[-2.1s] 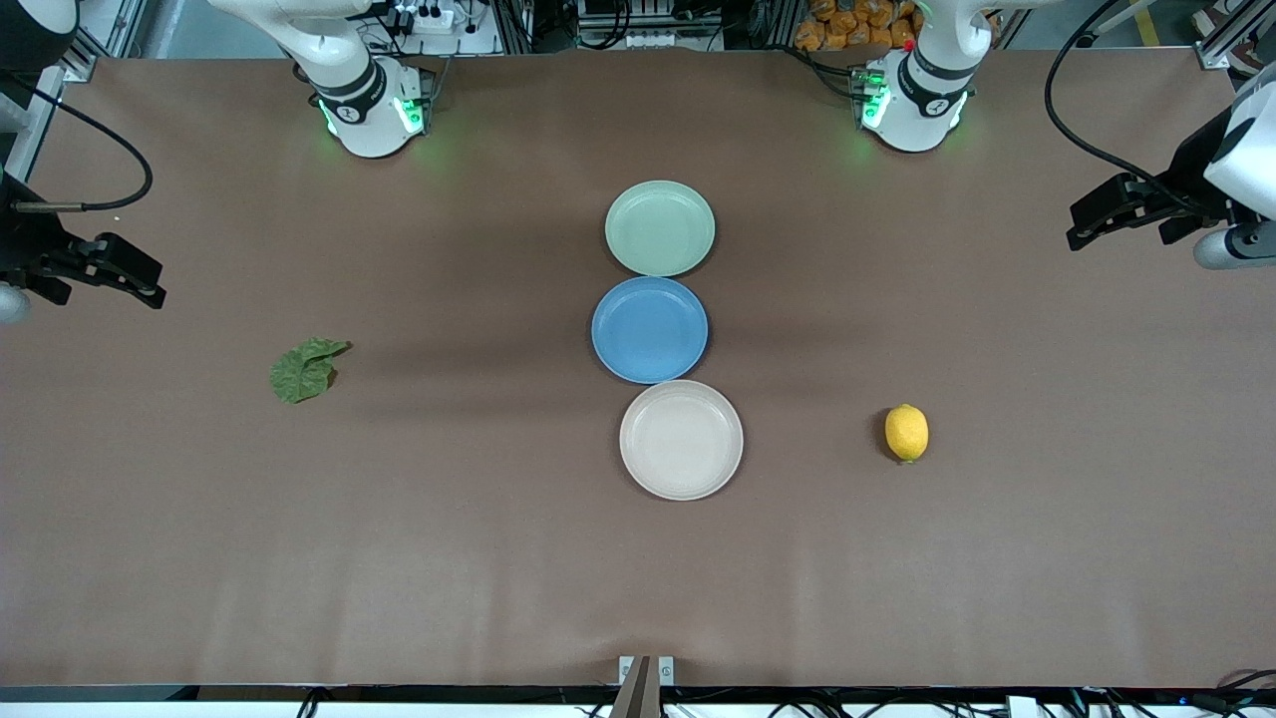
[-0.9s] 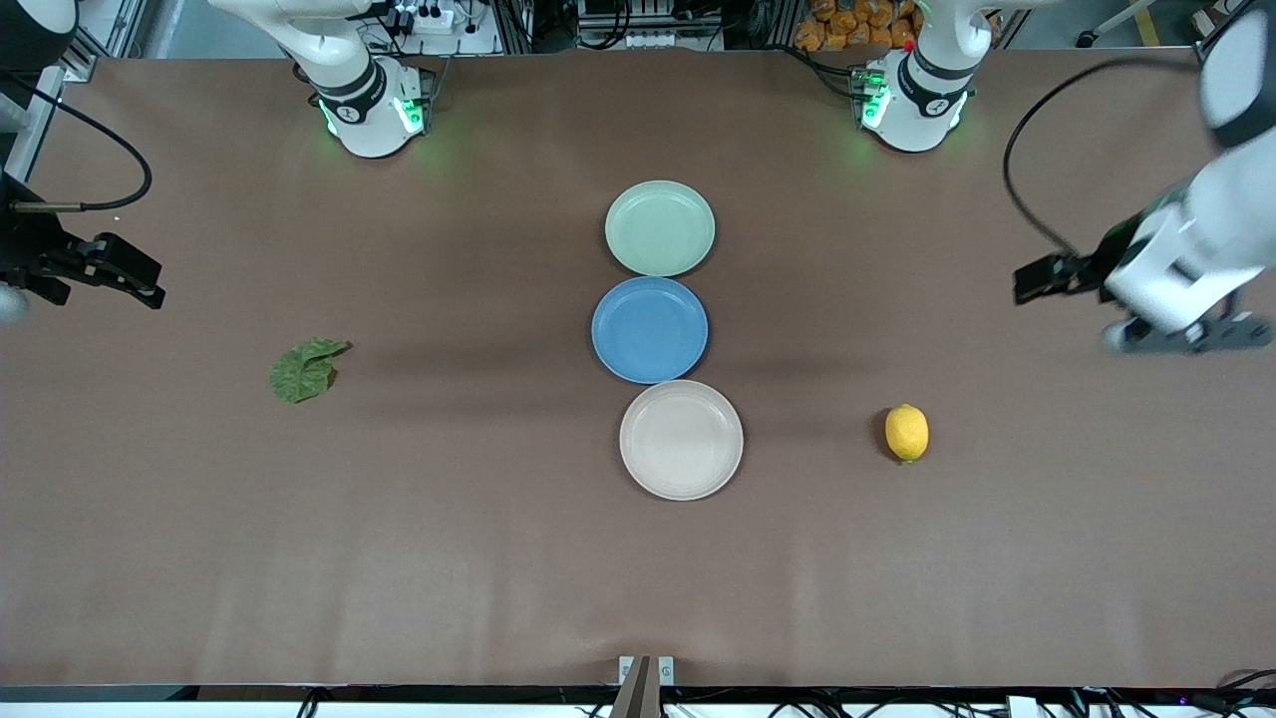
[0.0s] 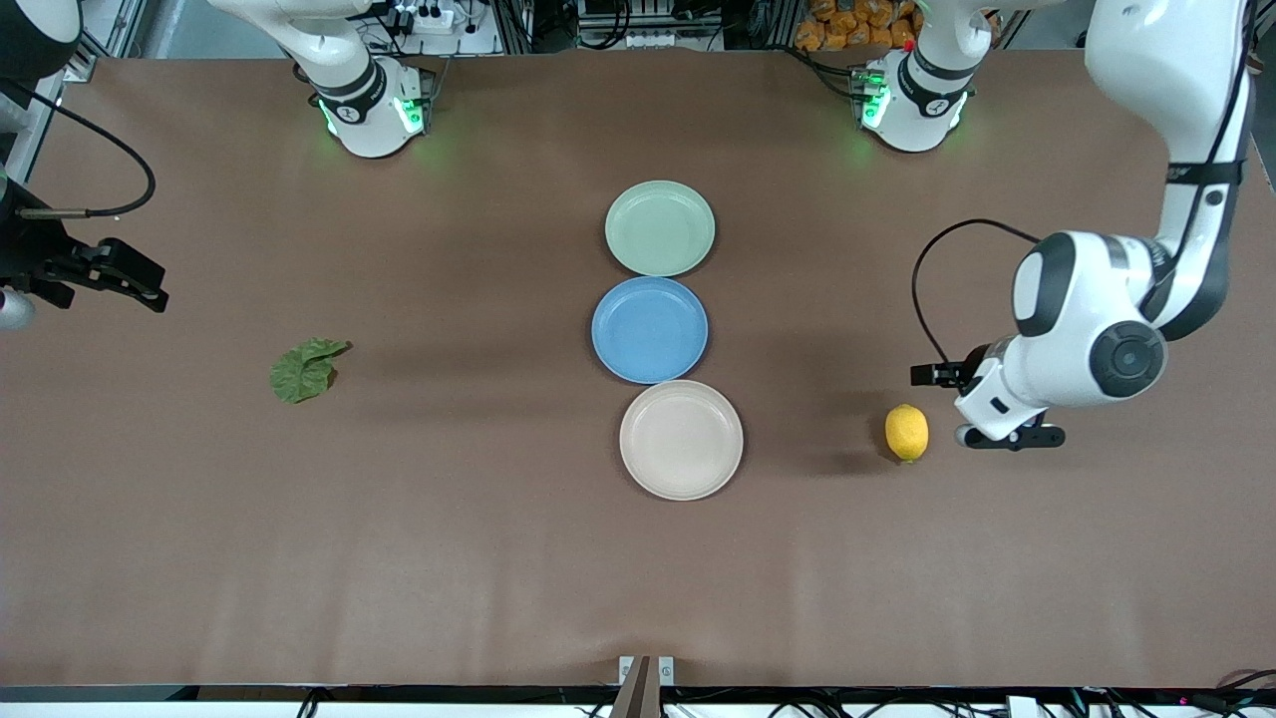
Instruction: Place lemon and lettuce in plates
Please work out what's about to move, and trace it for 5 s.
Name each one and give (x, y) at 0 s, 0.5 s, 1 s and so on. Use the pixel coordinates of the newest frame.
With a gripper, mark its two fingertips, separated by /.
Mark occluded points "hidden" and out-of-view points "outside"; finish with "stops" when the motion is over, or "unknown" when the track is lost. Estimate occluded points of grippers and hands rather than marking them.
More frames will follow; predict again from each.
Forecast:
yellow lemon: (907, 433) (907, 433) (907, 433) (908, 433) (880, 436) (815, 435) (734, 425) (688, 424) stops
robot's left gripper: (919, 379)/(976, 377) (897, 404)/(950, 402) (893, 421)/(945, 419) (889, 429)/(926, 427) (861, 434)/(897, 434) (789, 431)/(827, 428) (713, 424)/(750, 417) (671, 423)/(705, 414) (669, 429)/(712, 418) (675, 449)/(726, 435) (721, 461)/(778, 446)
robot's right gripper: (75, 301)/(161, 304) (76, 303)/(162, 306) (80, 307)/(166, 310) (84, 317)/(168, 321) (111, 354)/(188, 359) (206, 377)/(265, 387) (258, 374)/(307, 385) (278, 371)/(325, 382) (283, 358)/(327, 371) (288, 362)/(323, 373) (304, 367)/(308, 368)

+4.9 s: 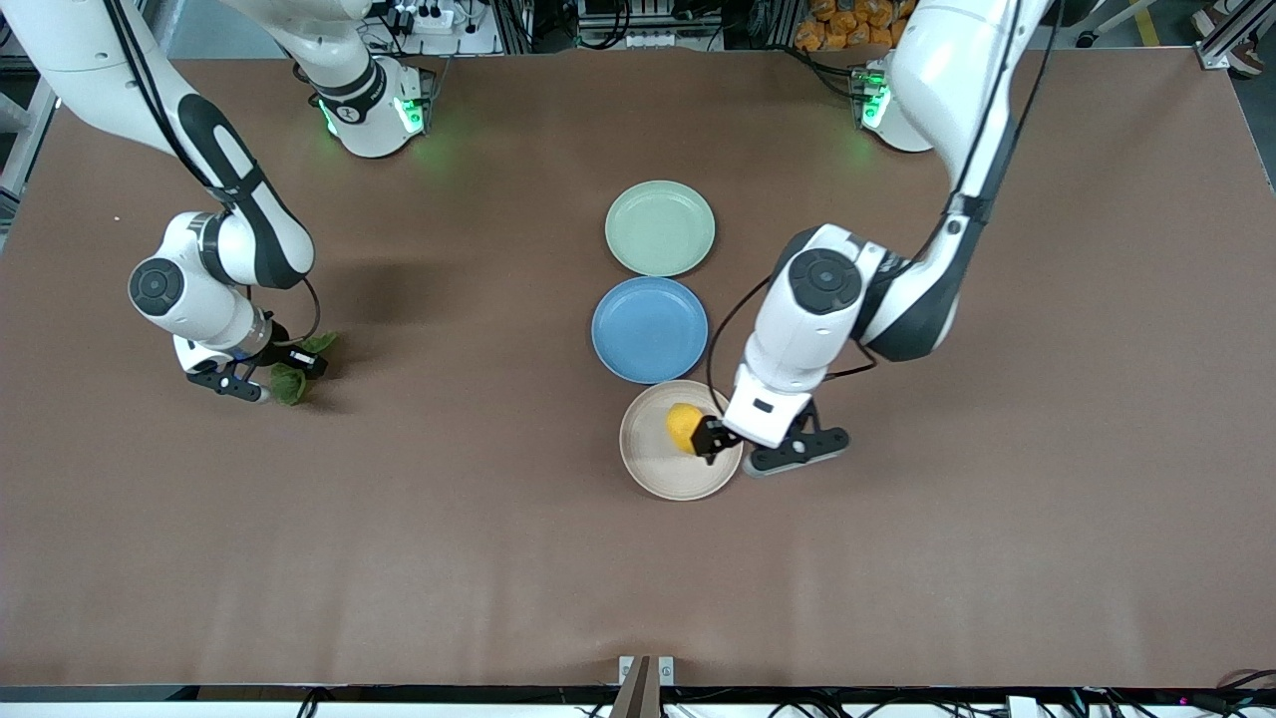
green lettuce leaf: (297, 371) (295, 371) (299, 371) (406, 350) (528, 289) (615, 240) (658, 222) stops
robot's left gripper: (709, 459)/(765, 444) (776, 450)/(838, 435) (847, 415)/(913, 393) (918, 373)/(991, 355) (1000, 338)/(1081, 326) (1054, 302)/(1140, 290) (1110, 275)/(1197, 268) (1073, 261)/(1159, 258) (1037, 262)/(1120, 262) (1056, 284)/(1141, 283) (1070, 302)/(1153, 299)
robot's right gripper: (303, 366)/(309, 368) (294, 367)/(299, 369) (290, 367)/(295, 368) (413, 350)/(419, 351) (537, 287)/(543, 287) (613, 218)/(619, 217) (652, 198)/(658, 197) (643, 205)/(680, 198) (620, 216)/(674, 211) (514, 302)/(571, 309) (324, 375)/(379, 381)

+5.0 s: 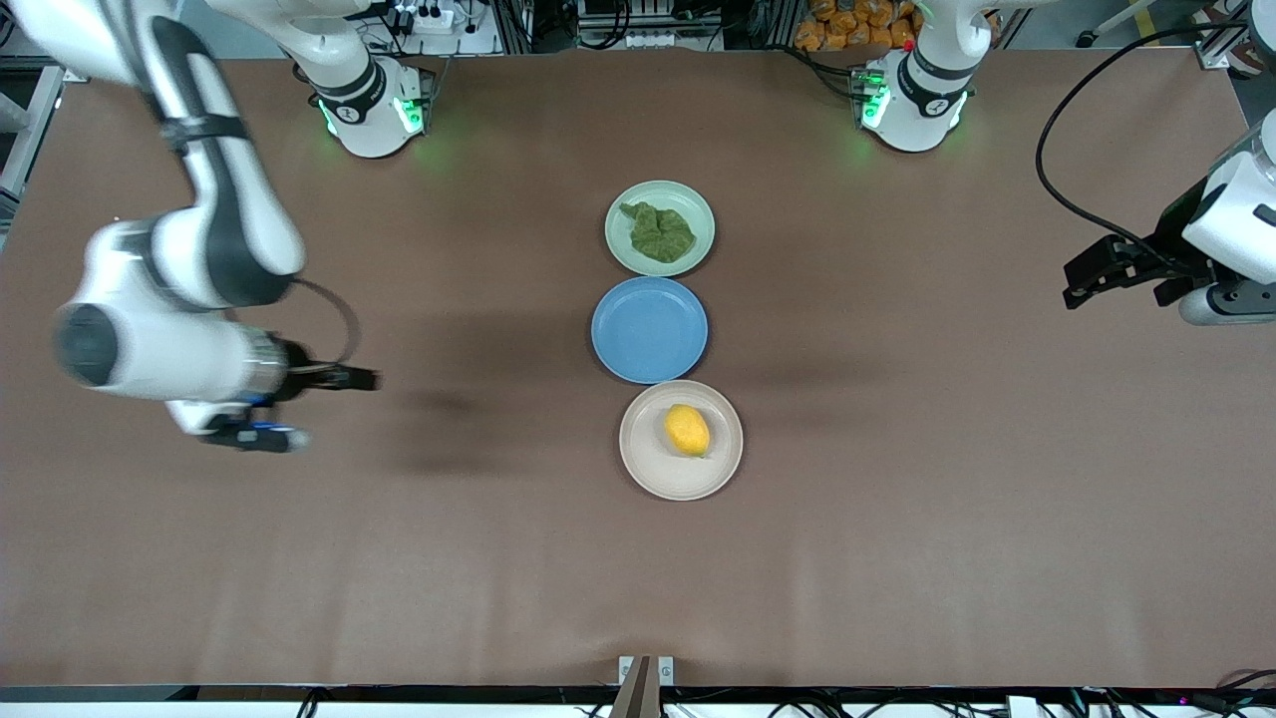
robot's left gripper: (1070, 303)/(1153, 299) (1062, 293)/(1145, 290) (1058, 291)/(1140, 288) (1054, 290)/(1137, 288) (1052, 289)/(1134, 286) (1050, 289)/(1131, 286) (1050, 289)/(1132, 287) (1053, 283)/(1135, 281) stops
robot's right gripper: (322, 375)/(377, 381) (152, 361)/(210, 365) (80, 336)/(148, 339) (83, 303)/(155, 319) (81, 295)/(160, 314) (13, 277)/(99, 293) outside/(65, 290) outside/(74, 289) outside/(83, 288) (6, 272)/(95, 287) (22, 272)/(112, 280)

